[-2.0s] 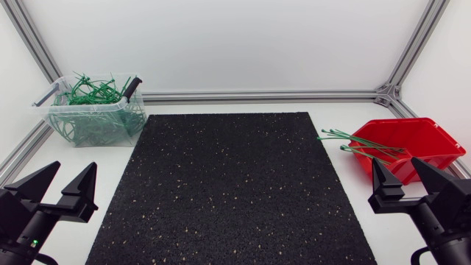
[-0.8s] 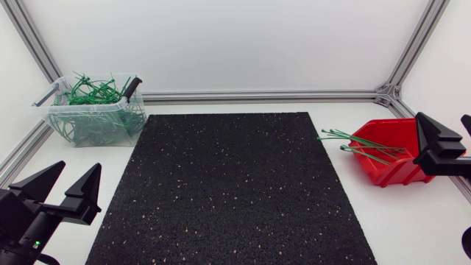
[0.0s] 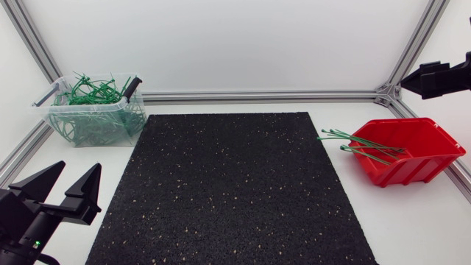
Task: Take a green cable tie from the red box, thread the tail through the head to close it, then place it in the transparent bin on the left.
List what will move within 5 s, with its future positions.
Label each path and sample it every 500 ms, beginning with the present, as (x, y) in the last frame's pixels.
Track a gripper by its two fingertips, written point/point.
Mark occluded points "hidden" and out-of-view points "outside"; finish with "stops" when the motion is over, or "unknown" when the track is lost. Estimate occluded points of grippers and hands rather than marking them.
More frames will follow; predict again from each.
green cable tie: (375, 149) (375, 149) (375, 149) (375, 149) (375, 149) (376, 149) (392, 117) (367, 117) (312, 141) (274, 165) (256, 185)
robot's left gripper: (66, 162)/(104, 165) (68, 162)/(106, 166) (71, 162)/(108, 166) (71, 162)/(109, 166) (72, 162)/(110, 167) (73, 162)/(110, 167) (73, 162)/(110, 167) (73, 162)/(110, 167) (75, 164)/(112, 168) stops
robot's right gripper: (397, 84)/(437, 77) (376, 111)/(401, 90) (366, 147)/(371, 123) (356, 158)/(356, 144) (352, 153)/(352, 149) (353, 151)/(353, 150) (374, 109)/(374, 109) (373, 71)/(374, 70) (291, 119)/(291, 119) (231, 157)/(231, 157) (212, 176)/(212, 176)

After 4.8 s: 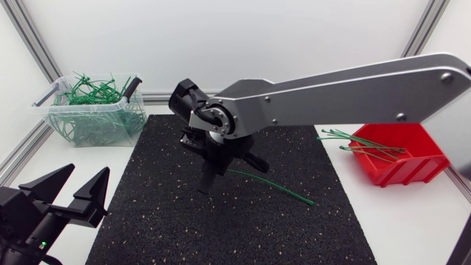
green cable tie: (258, 179) (253, 194) (253, 200) (253, 203) (253, 203) (253, 203) (254, 204) (257, 197) (252, 170) (230, 159) (209, 161)
robot's left gripper: (76, 165)/(113, 169) (77, 166)/(114, 170) (77, 166)/(114, 170) (79, 167)/(115, 171) (79, 168)/(116, 172) (79, 169)/(116, 172) (79, 169)/(116, 172) (80, 168)/(117, 172) (97, 155)/(127, 160) (130, 129)/(152, 140) (171, 129)/(183, 149)
robot's right gripper: (216, 167)/(216, 167) (206, 181)/(207, 179) (211, 183)/(220, 165) (278, 197)/(285, 178) (294, 220)/(298, 201) (302, 235)/(304, 218) (303, 232)/(304, 221) (310, 222)/(310, 221) (307, 170)/(307, 168) (291, 140)/(290, 138) (262, 126)/(261, 124)

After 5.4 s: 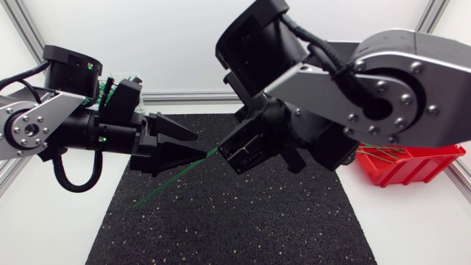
green cable tie: (194, 164) (176, 162) (185, 154) (177, 161) (179, 160) (187, 157) (192, 156) (193, 156) (205, 165) (217, 173) (220, 182)
robot's left gripper: (198, 139)/(207, 158) (205, 139)/(211, 149) (206, 141)/(208, 145) (207, 144)/(207, 144) (195, 129)/(195, 129) (203, 120)/(203, 120) (208, 120)/(208, 120) (208, 119)/(208, 119) (207, 121)/(210, 122) (198, 133)/(201, 137) (204, 131)/(206, 137)
robot's right gripper: (247, 129)/(245, 127) (234, 122)/(232, 121) (230, 123)/(229, 121) (228, 121)/(226, 118) (242, 94)/(243, 72) (227, 149)/(232, 141) (190, 156)/(195, 148) (188, 156)/(191, 152) (193, 156)/(193, 156) (220, 183)/(220, 183) (215, 191)/(215, 191)

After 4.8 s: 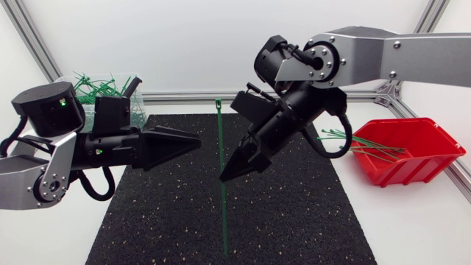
green cable tie: (222, 176) (217, 190) (216, 191) (215, 191) (214, 189) (212, 185) (210, 182) (207, 178) stops
robot's left gripper: (200, 139)/(202, 145) (208, 132)/(210, 138) (213, 133)/(215, 136) (214, 131)/(215, 133) (214, 132)/(214, 132) (217, 123)/(217, 123) (209, 117)/(209, 117) (210, 120)/(210, 120) (214, 117)/(214, 117) (214, 115)/(214, 115) (215, 120)/(215, 120)
robot's right gripper: (219, 182)/(219, 182) (213, 193)/(213, 193) (211, 192)/(211, 192) (211, 192)/(211, 192) (213, 194)/(213, 194) (222, 192)/(223, 189) (261, 214)/(265, 183) (269, 202)/(266, 164) (258, 171)/(246, 133) (244, 153)/(224, 123) (232, 175)/(207, 159)

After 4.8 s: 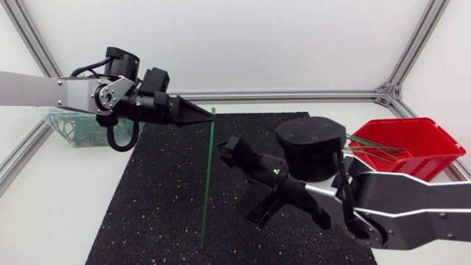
robot's right gripper: (237, 165)/(213, 144) (222, 182)/(196, 169) (208, 193)/(195, 188) (203, 212)/(196, 210) (206, 227)/(200, 227) (206, 228)/(201, 227) (207, 227)/(206, 227) (211, 220)/(209, 219) (210, 204)/(204, 202) (217, 176)/(212, 173) (215, 168)/(209, 164)

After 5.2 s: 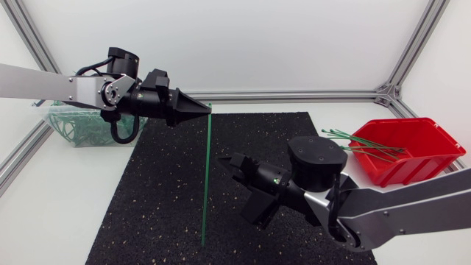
green cable tie: (207, 174) (209, 176) (208, 175) (209, 177) (210, 177) (210, 178) (211, 178) (214, 176) (222, 183) (227, 194) (233, 206)
robot's left gripper: (212, 113)/(212, 113) (215, 114)/(215, 114) (215, 114)/(215, 114) (215, 114)/(215, 114) (216, 115)/(216, 114) (217, 115)/(217, 115) (217, 115)/(217, 115) (217, 120)/(217, 120) (212, 132)/(212, 132) (219, 134)/(219, 134) (227, 139)/(227, 139)
robot's right gripper: (219, 163)/(214, 159) (213, 159)/(207, 155) (207, 164)/(200, 159) (205, 209)/(198, 208) (204, 224)/(198, 224) (206, 227)/(201, 226) (205, 225)/(204, 225) (205, 214)/(205, 214) (206, 218)/(206, 218) (217, 221)/(217, 221) (223, 258)/(223, 258)

